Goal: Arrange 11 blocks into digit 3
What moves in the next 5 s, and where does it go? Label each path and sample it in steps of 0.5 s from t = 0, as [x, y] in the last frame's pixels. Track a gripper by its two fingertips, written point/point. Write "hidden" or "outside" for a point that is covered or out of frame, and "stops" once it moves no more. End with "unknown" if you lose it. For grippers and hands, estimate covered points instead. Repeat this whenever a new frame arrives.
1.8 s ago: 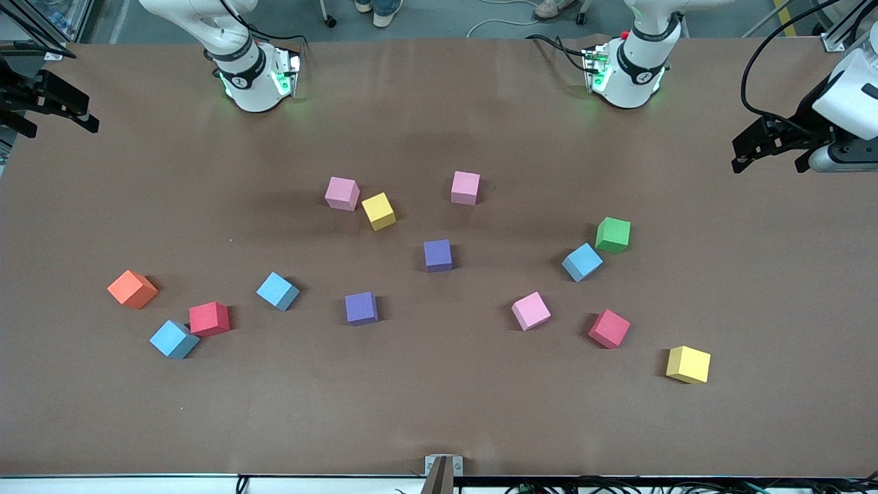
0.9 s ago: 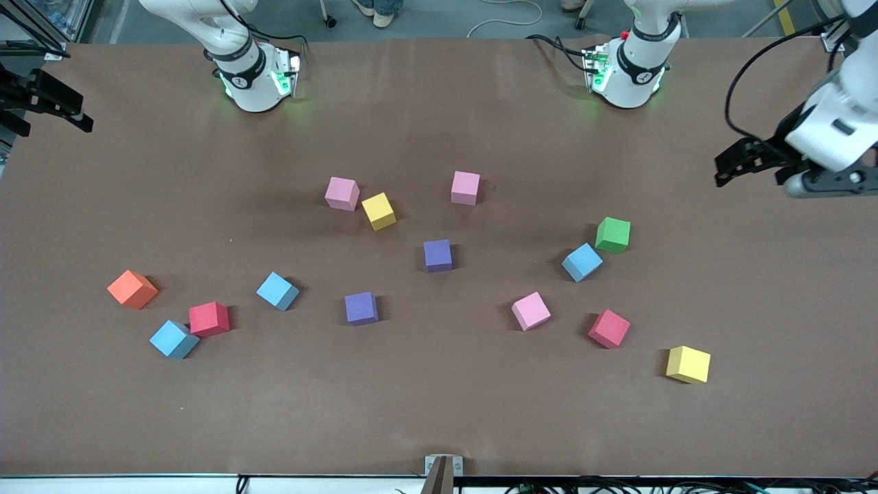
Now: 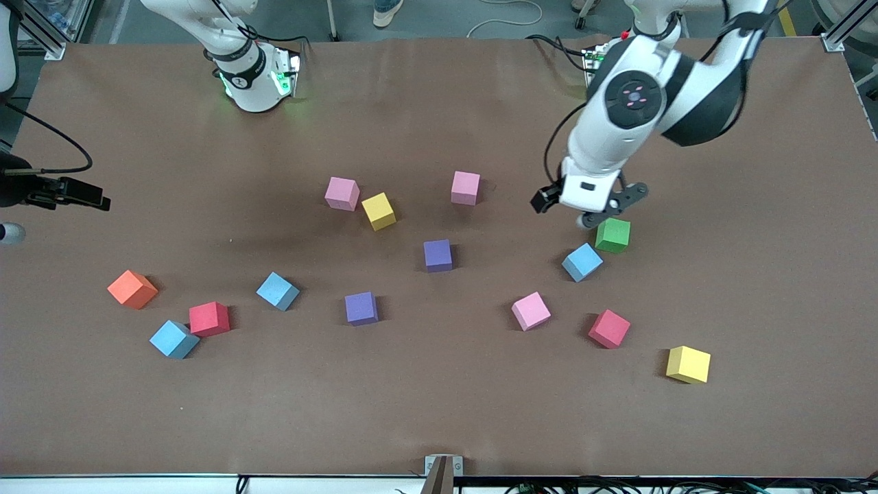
pink block: [465, 188] [465, 188] [465, 188] [465, 188] [464, 189] [463, 191] [447, 174] stops
robot's left gripper: [545, 209]/[581, 188] [492, 208]/[512, 178] [471, 199]/[483, 167] [468, 201]/[476, 170] [462, 194]/[472, 164] [461, 197]/[469, 180] [437, 176]/[454, 166] [435, 172]/[455, 169] [430, 170]/[450, 169] [432, 174]/[453, 173] [425, 176]/[458, 174]
robot's right gripper: [57, 204]/[107, 205] [64, 201]/[111, 211] [126, 196]/[167, 219] [145, 211]/[177, 241] [182, 208]/[207, 241] [215, 206]/[235, 239] [277, 188]/[293, 224] [291, 192]/[308, 226] [314, 203]/[332, 234] stops

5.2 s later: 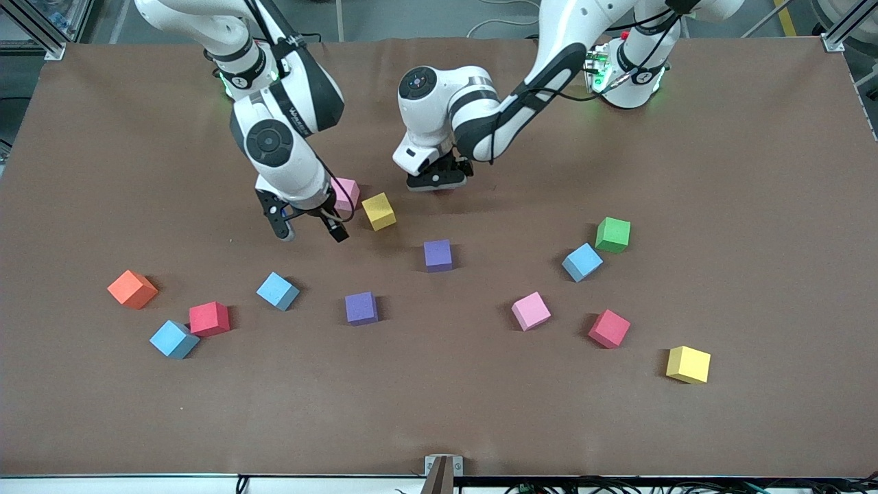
yellow block: [379, 211] [379, 211] [379, 211] [377, 210] [381, 207] [395, 193] [402, 187] [408, 184] [411, 182] stops
purple block: [438, 255] [438, 255] [438, 255] hidden hidden [443, 270] [462, 254] [481, 216] [479, 196] [475, 189] [473, 182]
robot's left gripper: [425, 185]/[459, 181] [448, 245]/[486, 234] [435, 271]/[470, 260] [427, 267]/[462, 257] [422, 264]/[456, 255] [428, 267]/[449, 260] [455, 262]/[470, 245] [482, 220]/[487, 199] [481, 204]/[481, 184] [474, 198]/[473, 179] [473, 191]/[472, 171]
robot's right gripper: [325, 202]/[342, 234] [360, 196]/[376, 226] [367, 192]/[383, 220] [371, 196]/[383, 218] [379, 194]/[384, 213] [395, 179]/[400, 198] [401, 175]/[405, 194] [407, 172]/[411, 191] [409, 171]/[413, 190] stops

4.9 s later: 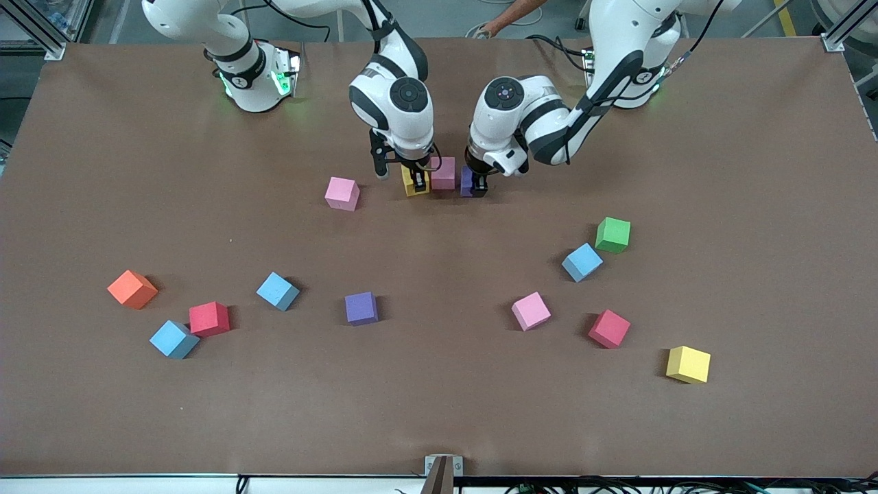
robot's left gripper: [473, 192]/[472, 173] [473, 189]/[471, 170] [471, 188]/[470, 169] [468, 184]/[467, 165] [467, 184]/[466, 165] [467, 184]/[466, 165] [465, 184]/[464, 165] [459, 181]/[459, 152] [455, 182]/[455, 152] [459, 183]/[459, 153] [466, 188]/[465, 157]
robot's right gripper: [414, 169]/[418, 187] [415, 169]/[419, 186] [415, 169]/[419, 186] [416, 168]/[419, 186] [417, 168]/[419, 185] [418, 167]/[419, 185] [419, 167]/[420, 185] [417, 161]/[420, 189] [416, 160]/[420, 190] [416, 158]/[420, 188] [414, 151]/[420, 182]

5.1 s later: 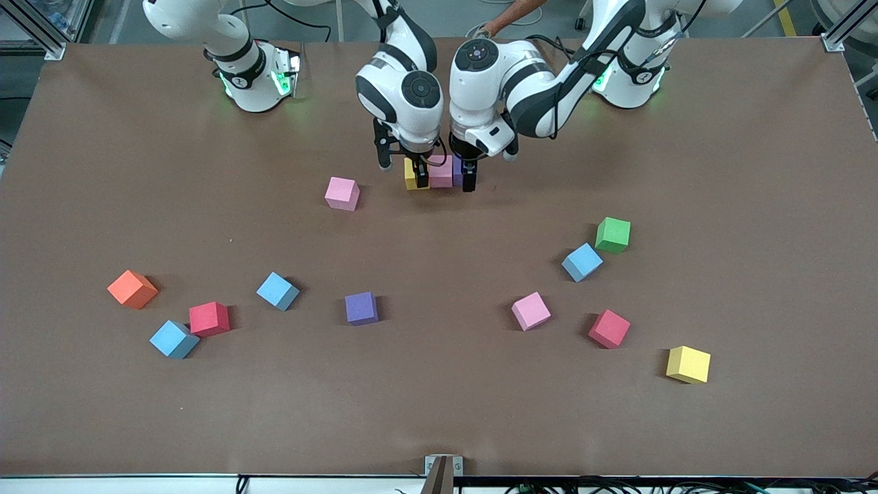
pink block: [342, 193] [342, 193] [342, 193] [342, 193] [342, 193] [342, 193] [343, 195] [358, 196] [390, 201] [415, 199] [419, 197]
robot's left gripper: [467, 190]/[466, 160] [500, 228]/[500, 193] [576, 278]/[587, 239] [625, 285]/[655, 251] [669, 257]/[716, 232] [728, 207]/[784, 190] [739, 184]/[798, 176] [750, 186]/[812, 181] [724, 193]/[781, 191] [708, 187]/[766, 188] [708, 185]/[767, 186]
robot's right gripper: [413, 150]/[419, 182] [381, 162]/[397, 193] [352, 183]/[380, 207] [335, 185]/[367, 201] [313, 191]/[347, 199] [319, 189]/[351, 197] [323, 190]/[355, 197] [340, 193]/[361, 197] [378, 201]/[399, 200] [405, 198]/[426, 197] [405, 196]/[425, 195]

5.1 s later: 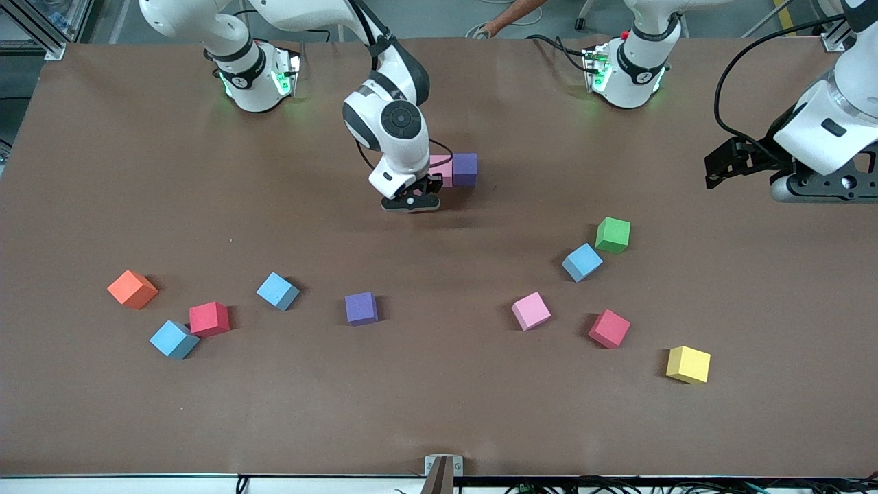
robot's left gripper: [709, 185]/[767, 186] [701, 184]/[760, 186] [688, 181]/[746, 185] [688, 181]/[747, 184] [687, 178]/[745, 182] stops

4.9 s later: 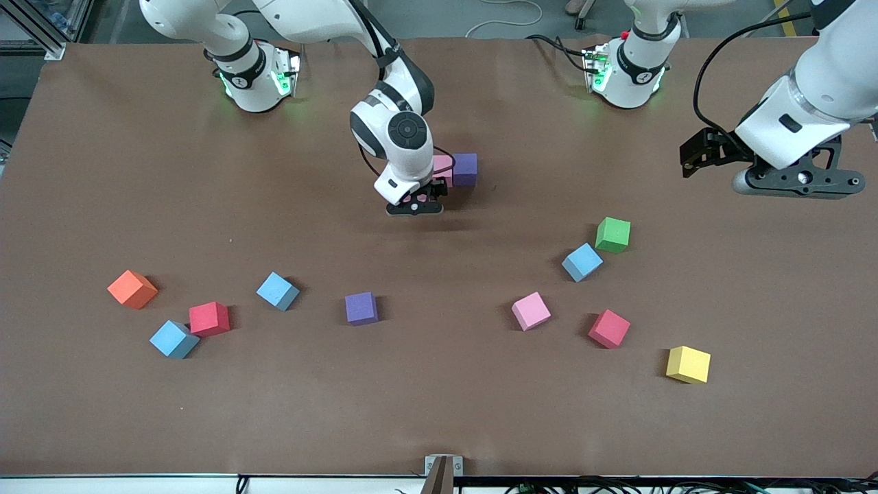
purple block: [361, 309] [361, 309] [361, 309] [361, 309] [361, 309] [361, 310] [375, 299] [399, 268] [412, 240] [414, 231] [417, 224]
robot's right gripper: [400, 199]/[434, 198] [394, 200]/[431, 200] [334, 242]/[372, 249] [335, 291]/[374, 293] [331, 318]/[369, 316] [342, 315]/[379, 313] [358, 306]/[381, 302] [390, 272]/[413, 268] [400, 237]/[422, 235] [402, 233]/[424, 232] [405, 229]/[427, 228]

